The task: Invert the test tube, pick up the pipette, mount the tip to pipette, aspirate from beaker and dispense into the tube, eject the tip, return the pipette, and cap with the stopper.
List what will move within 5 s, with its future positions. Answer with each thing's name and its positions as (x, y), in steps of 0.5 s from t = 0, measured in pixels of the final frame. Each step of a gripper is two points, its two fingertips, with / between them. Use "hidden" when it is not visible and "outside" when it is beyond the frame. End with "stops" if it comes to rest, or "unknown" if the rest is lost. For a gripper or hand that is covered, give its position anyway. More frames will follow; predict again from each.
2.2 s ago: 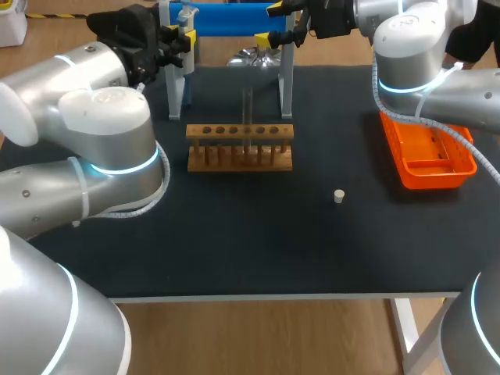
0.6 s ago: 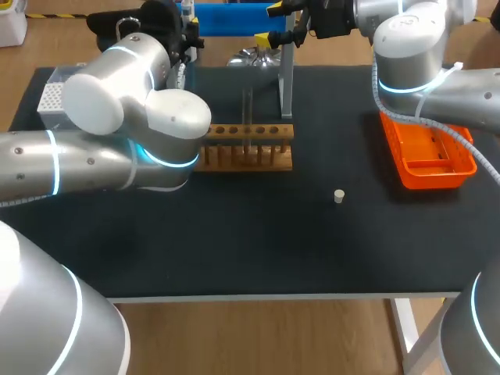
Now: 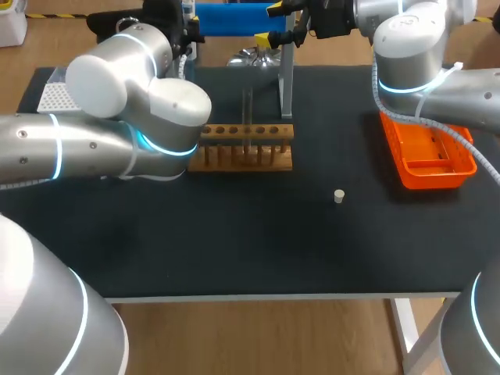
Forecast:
robot's left gripper: (185, 18)/(195, 19) (185, 14)/(194, 15) (186, 13)/(195, 14) (185, 17)/(195, 18) (184, 19)/(194, 20) (178, 17)/(204, 19) outside/(211, 0) (199, 2)/(232, 14) (204, 41)/(228, 65) (213, 67)/(222, 94) (229, 77)/(234, 104)

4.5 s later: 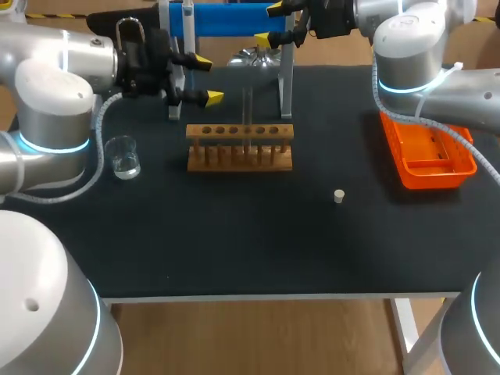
robot's left gripper: (213, 67)/(222, 94) (229, 77)/(234, 104) (244, 83)/(250, 110) (254, 86)/(262, 112) (259, 92)/(266, 118) (263, 99)/(270, 124) stops
robot's right gripper: (254, 38)/(264, 14) (254, 38)/(264, 14) (254, 38)/(264, 14) (254, 38)/(264, 14) (254, 38)/(264, 14) (254, 38)/(264, 14) (254, 38)/(264, 14) (254, 38)/(264, 14) (254, 38)/(264, 14) (271, 48)/(282, 23) (323, 91)/(334, 65)

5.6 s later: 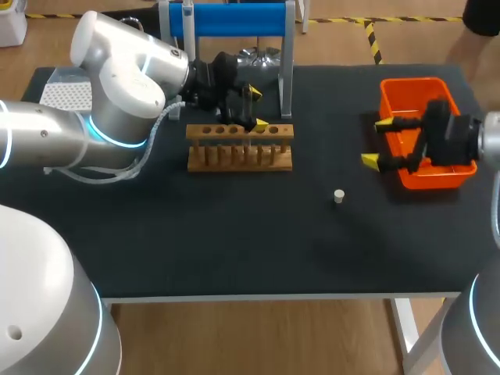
robot's right gripper: (360, 157)/(372, 130) (356, 190)/(370, 162) (347, 201)/(363, 174) (337, 206)/(353, 180) (332, 209)/(348, 184) (330, 209)/(345, 185) (328, 206)/(342, 187) (328, 205)/(342, 186) (330, 201)/(339, 188) stops

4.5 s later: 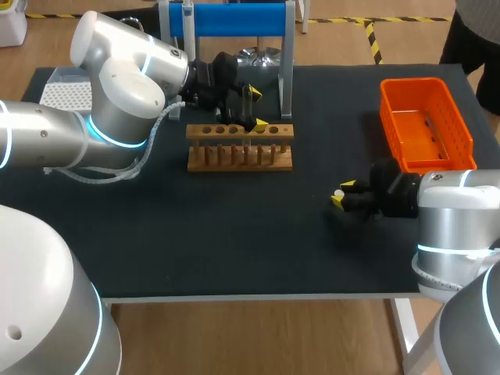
small white stopper: (339, 196) (339, 196) (338, 197) (333, 188) (322, 161) (310, 127) (297, 93) (283, 84) (267, 82) (255, 81) (250, 81)
robot's right gripper: (331, 199)/(338, 190) (332, 199)/(338, 191) (333, 197)/(336, 193) (331, 192)/(334, 188) (325, 157)/(327, 153) (315, 115)/(316, 111) (294, 90)/(295, 85) (276, 81)/(277, 77) (259, 80)/(260, 76) (249, 81)/(250, 77) (246, 81)/(246, 77)

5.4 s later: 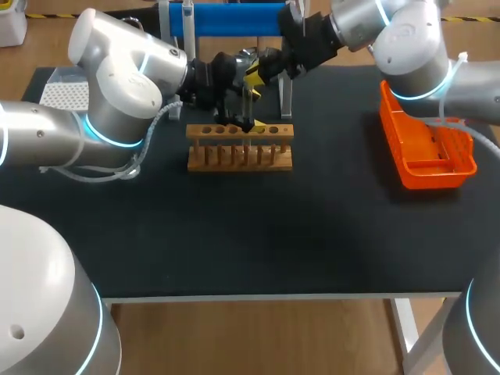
robot's right gripper: (244, 82)/(245, 78) (244, 84)/(244, 80) (243, 86)/(244, 82) (243, 83)/(244, 79) (243, 84)/(244, 80) (242, 83)/(242, 79) (242, 83)/(242, 79) (243, 85)/(243, 81) (243, 88)/(243, 84) (245, 91)/(245, 86) (250, 87)/(253, 65)

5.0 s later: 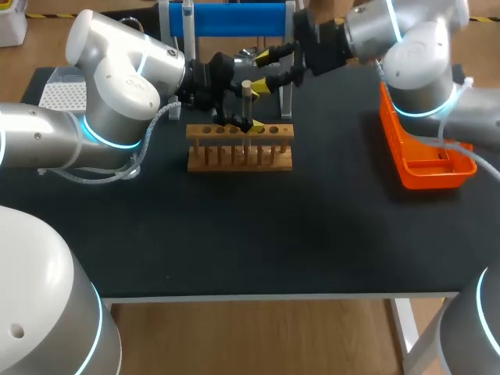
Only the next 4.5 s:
robot's right gripper: (250, 87)/(253, 65) (255, 79)/(255, 67) (249, 73)/(249, 73) (246, 73)/(246, 73) (241, 76)/(241, 76) (238, 79)/(238, 79) (238, 81)/(238, 81) (239, 71)/(239, 71) (265, 65)/(265, 49) (301, 95)/(302, 68)

